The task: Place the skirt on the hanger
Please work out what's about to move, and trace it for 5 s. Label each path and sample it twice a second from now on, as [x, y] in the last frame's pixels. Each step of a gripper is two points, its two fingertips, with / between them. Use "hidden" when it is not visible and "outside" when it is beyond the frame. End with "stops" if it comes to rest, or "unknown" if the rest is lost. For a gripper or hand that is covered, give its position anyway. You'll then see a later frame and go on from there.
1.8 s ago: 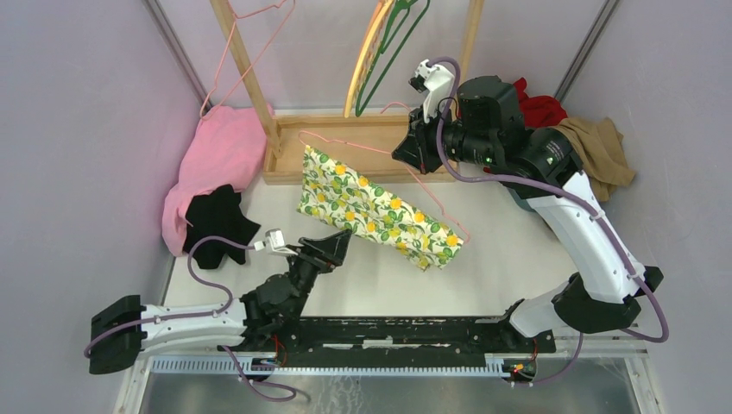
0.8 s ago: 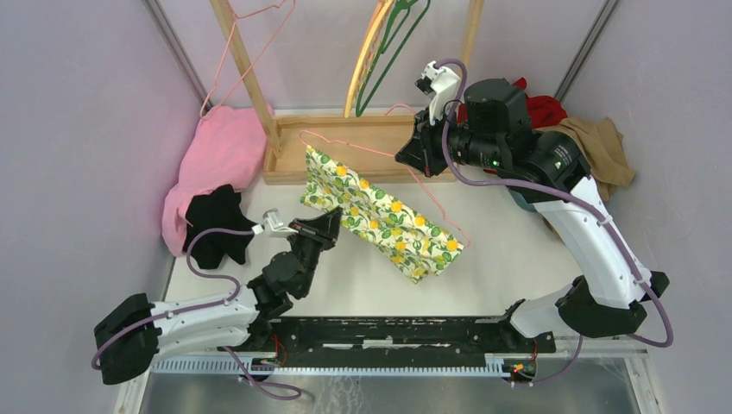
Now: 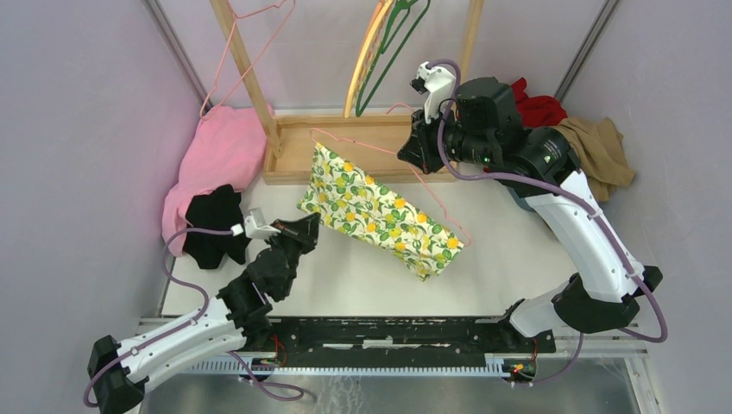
lemon-print skirt: [375, 212] [371, 210] [365, 208] [369, 214] [373, 220] [377, 230] [414, 190] [436, 142] [428, 96] [421, 65] [422, 54]
pink wire hanger: [393, 176] [396, 180] [404, 174] [397, 176] [390, 179] [386, 184] [426, 151] [451, 106] [442, 56] [432, 25] [429, 15]
yellow plastic hanger: [368, 43] [368, 43] [368, 43] [368, 43] [368, 43] [368, 43] [368, 43] [368, 43] [370, 44] [376, 45] [389, 45]
robot's left gripper: [317, 213]/[317, 213] [311, 216]/[311, 216] [301, 220]/[301, 220] [299, 221]/[299, 221] [300, 219]/[310, 214] [297, 209]/[310, 203] stops
robot's right gripper: [402, 152]/[402, 152] [404, 155]/[404, 155] [412, 150]/[412, 150] [414, 149]/[414, 149] [406, 146]/[406, 146] [389, 161]/[389, 161] [442, 149]/[442, 149] [455, 76]/[455, 76] [455, 39]/[455, 39] outside outside

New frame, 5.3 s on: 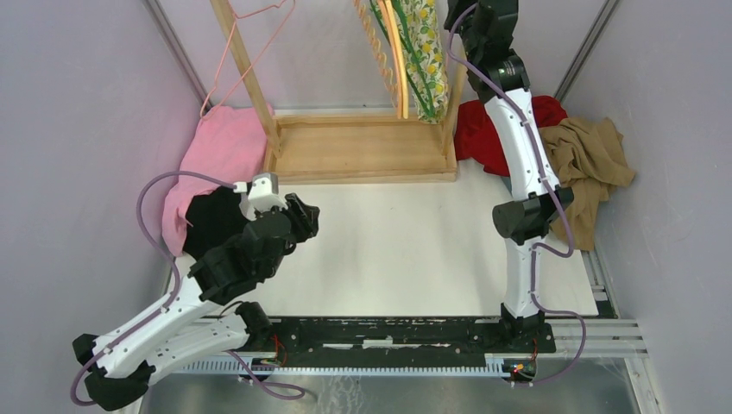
lemon-print skirt: [422, 48] [436, 71] [459, 98] [448, 91] [438, 84] stops
pink wire hanger: [428, 9] [441, 25] [462, 40] [458, 31] [454, 22] stops
red pleated skirt: [506, 126] [506, 126] [506, 126] [506, 126] [506, 126] [513, 131] [523, 137] [513, 167] [488, 201] [474, 221] [471, 228]
green plastic hanger: [409, 43] [404, 40] [406, 41] [402, 42] [398, 42] stops
yellow plastic hanger: [396, 45] [397, 43] [395, 44] [390, 44] [384, 45] [378, 44] [372, 44] stops
orange plastic hanger: [384, 43] [387, 42] [384, 42] [381, 43] [378, 43] [373, 43] [369, 43] stops
tan garment: [578, 174] [578, 174] [578, 174] [578, 174] [578, 174] [578, 176] [579, 177] [575, 180] [568, 184] [558, 186] [556, 186]
robot's left gripper: [301, 211]/[317, 208] [305, 211]/[320, 208] [304, 216]/[323, 213] [308, 228]/[339, 226] [316, 234]/[346, 233] [317, 234]/[347, 233] [312, 234]/[342, 233] [323, 237]/[351, 238] [327, 242]/[353, 245] [381, 249]/[404, 264] [412, 224]/[436, 245]
robot's right gripper: outside [452, 18]/[474, 20] [557, 38]/[591, 49] [545, 147]/[560, 159] [499, 124]/[511, 132] [503, 119]/[503, 119] [586, 43]/[586, 43] [565, 60]/[565, 60] [518, 94]/[518, 94] [488, 125]/[488, 125] [470, 144]/[470, 144]

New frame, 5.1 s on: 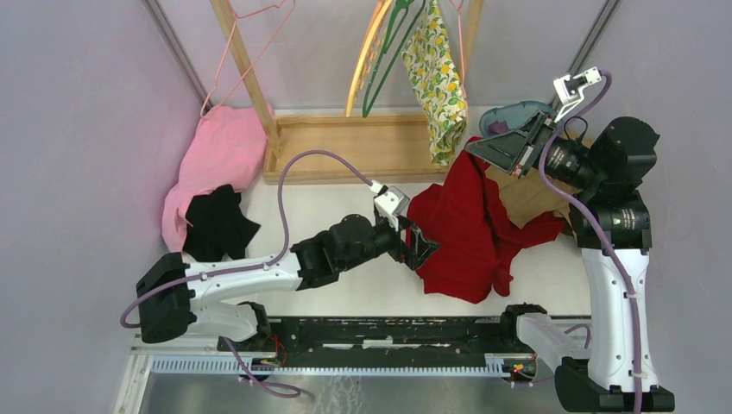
red pleated skirt: [471, 229] [472, 229] [472, 229] [449, 214] [423, 212] [404, 228] [385, 246] [376, 263] [379, 268] stops
robot's left gripper: [414, 223]/[439, 244] [437, 230]/[450, 242] [439, 234]/[439, 234] [385, 210]/[385, 210] [324, 189]/[324, 189] [278, 175]/[278, 175] [292, 187]/[292, 187] [399, 250]/[399, 250] [414, 288]/[427, 298] [325, 256]/[355, 260] [313, 266]/[343, 268]
robot's right gripper: [469, 145]/[469, 145] [469, 146]/[469, 146] [468, 148]/[468, 148] [452, 152]/[452, 152] [405, 168]/[405, 168] [391, 180]/[391, 180] [385, 201]/[385, 201] [445, 204]/[446, 203] [453, 211]/[462, 209] [384, 214]/[397, 206] [330, 197]/[343, 187]

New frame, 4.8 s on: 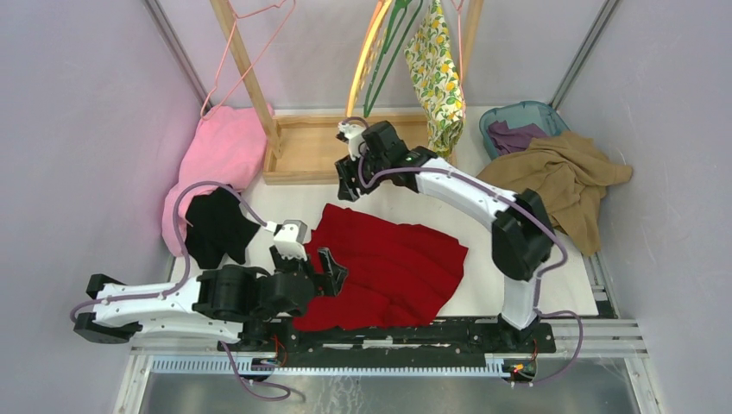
red pleated skirt: [379, 269] [379, 269] [377, 270] [384, 271] [411, 274] [413, 278] [413, 278] [393, 236] [371, 192] [360, 218] [361, 248]
green plastic hanger: [393, 40] [393, 40] [393, 40] [393, 40] [393, 40] [393, 40] [393, 40] [410, 39] [427, 37] [418, 38] [408, 42]
yellow plastic hanger: [369, 43] [369, 43] [369, 43] [369, 43] [369, 43] [369, 43] [369, 43] [380, 42] [391, 40] stops
orange plastic hanger: [366, 42] [366, 42] [366, 42] [366, 42] [366, 42] [366, 42] [366, 42] [369, 41] [372, 39] [380, 40] [381, 41]
robot's left gripper: [315, 266]/[346, 269] [310, 266]/[340, 267] [307, 267]/[337, 268] [309, 267]/[338, 269] [334, 254]/[366, 254] [361, 206]/[390, 203] [372, 220]/[395, 217] [377, 221]/[377, 221] [353, 124]/[353, 124] [326, 218]/[326, 218] [335, 255]/[335, 255]
robot's right gripper: [340, 196]/[353, 186] [314, 201]/[330, 189] [332, 212]/[345, 200] [372, 212]/[372, 212] [436, 228]/[436, 228] [451, 248]/[451, 248] [451, 251]/[451, 251] [450, 250]/[450, 250] [419, 166]/[419, 166] [421, 229]/[421, 229] [420, 266]/[422, 265]

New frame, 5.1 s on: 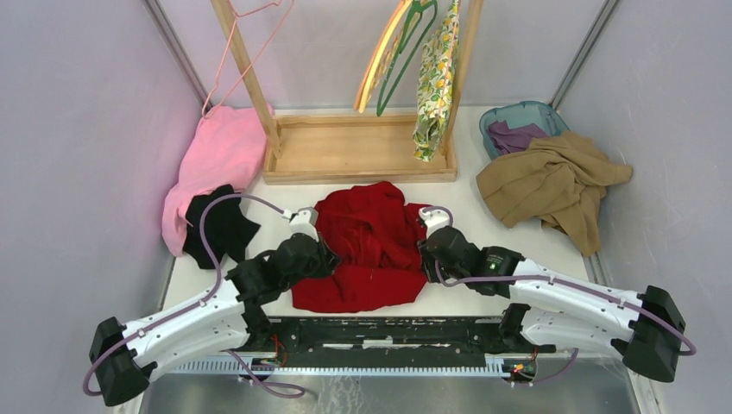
red pleated skirt: [361, 248] [364, 250] [364, 251] [365, 251] [365, 252] [366, 252] [367, 255] [366, 255] [366, 255] [367, 254] [376, 232]
robot's left gripper: [338, 258]/[338, 258] [348, 261]/[348, 261] [348, 264]/[348, 264] [347, 265]/[347, 265] [347, 265]/[347, 265] [347, 263]/[347, 263] [360, 272]/[374, 275] [357, 306]/[387, 315] [358, 295]/[388, 299] [375, 312]/[375, 312] [344, 224]/[344, 224]
robot's right gripper: [422, 267]/[428, 265] [402, 229]/[414, 219] [390, 208]/[403, 197] [377, 212]/[389, 200] [375, 211]/[388, 198] [376, 212]/[382, 205] [378, 204]/[378, 204] [379, 203]/[379, 203] [380, 202]/[380, 202] [387, 200]/[387, 200] [421, 152]/[421, 152]

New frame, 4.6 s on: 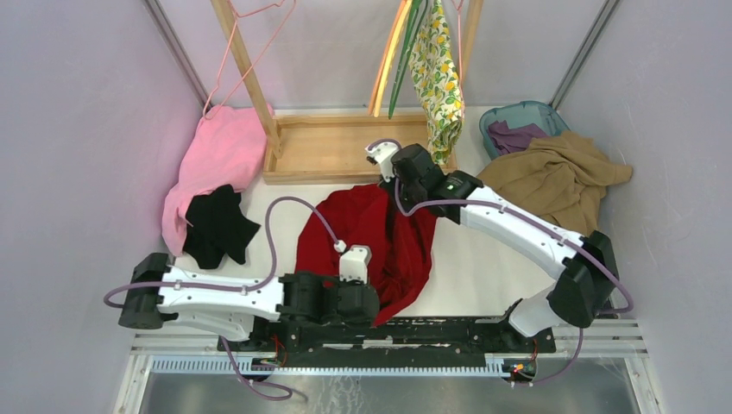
red pleated skirt: [367, 254] [380, 224] [385, 212] [372, 201] [358, 184] [380, 221] [378, 235] [377, 245] [379, 251] stops
robot's left gripper: [370, 307]/[370, 307] [336, 202]/[336, 202] [311, 177]/[311, 177] [294, 146]/[294, 146] [289, 95]/[289, 95] [312, 218]/[312, 218] [317, 257]/[322, 256] [300, 255]/[321, 252] [310, 257]/[331, 256] [320, 211]/[354, 210] [311, 92]/[348, 86]
robot's right gripper: [394, 197]/[394, 197] [436, 137]/[436, 137] [466, 139]/[466, 139] [447, 146]/[447, 146] [432, 97]/[432, 97] [431, 231]/[431, 231] [420, 269]/[428, 265] [427, 276]/[439, 270] [411, 270]/[422, 264] [430, 291]/[438, 287] [428, 273]/[437, 268]

